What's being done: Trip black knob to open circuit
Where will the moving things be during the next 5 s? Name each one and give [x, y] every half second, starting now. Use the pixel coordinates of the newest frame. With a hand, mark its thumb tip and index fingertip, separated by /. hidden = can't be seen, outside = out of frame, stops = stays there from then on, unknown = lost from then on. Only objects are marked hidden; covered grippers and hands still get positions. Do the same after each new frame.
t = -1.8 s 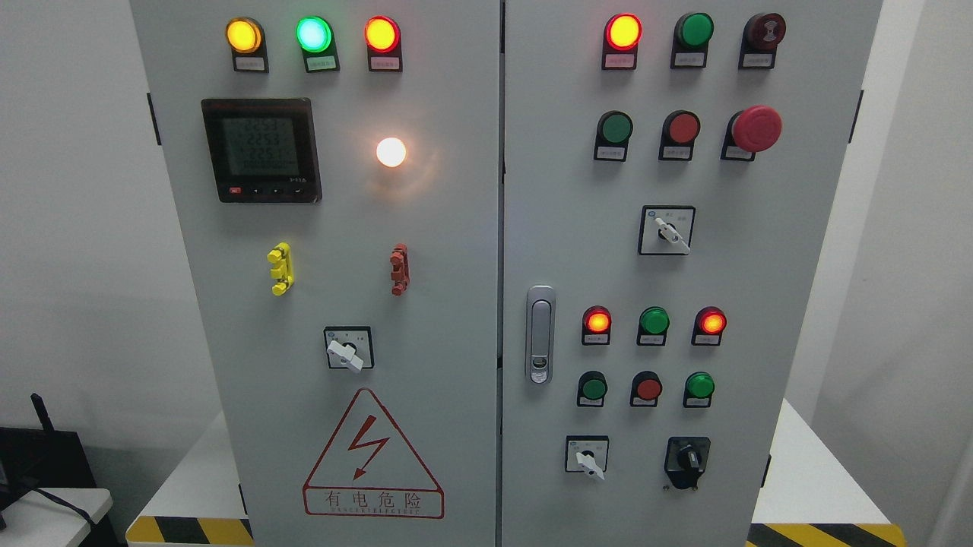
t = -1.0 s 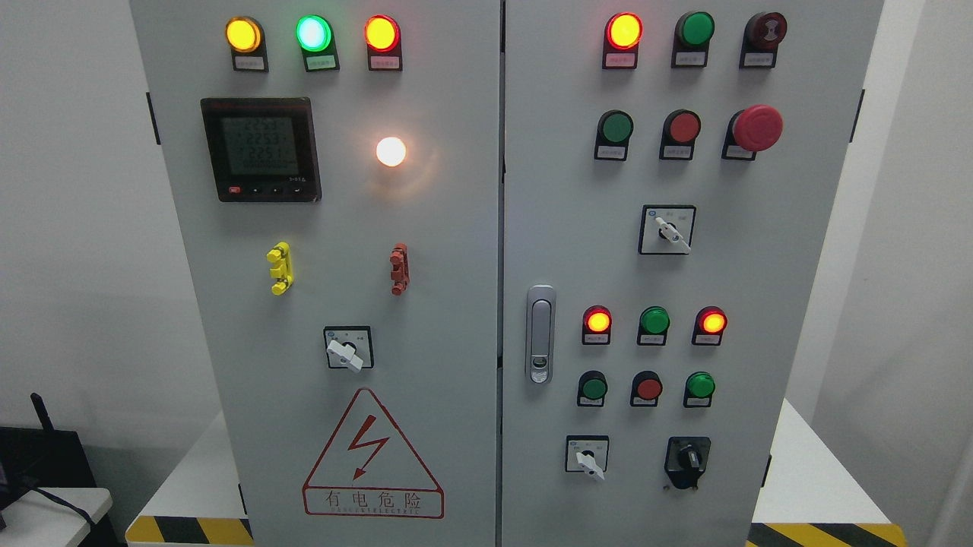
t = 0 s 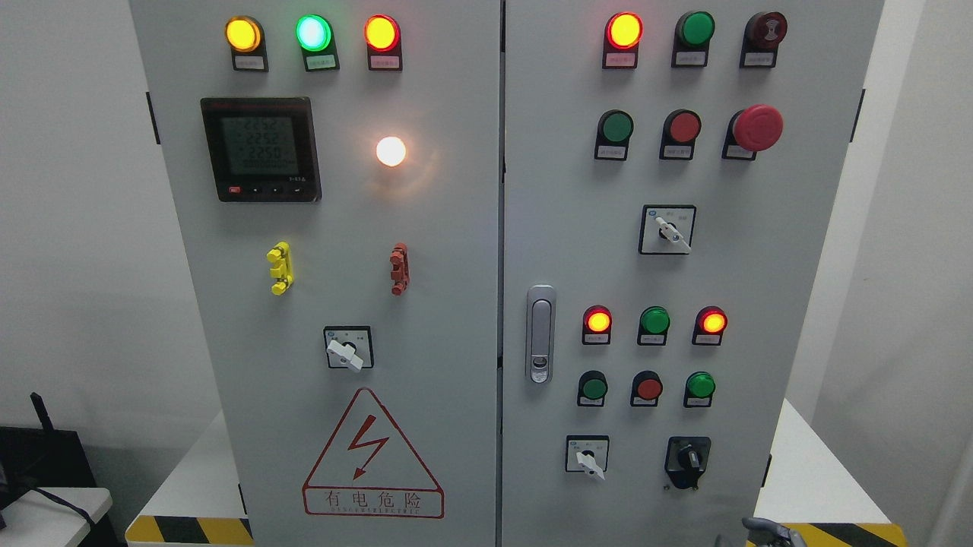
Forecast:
right robot hand: [719, 538]/[745, 521] [704, 518]/[725, 503] [704, 505]/[725, 491] [704, 495]/[724, 482] [692, 490]/[710, 476] [683, 486]/[699, 471] [683, 484]/[699, 471] stops

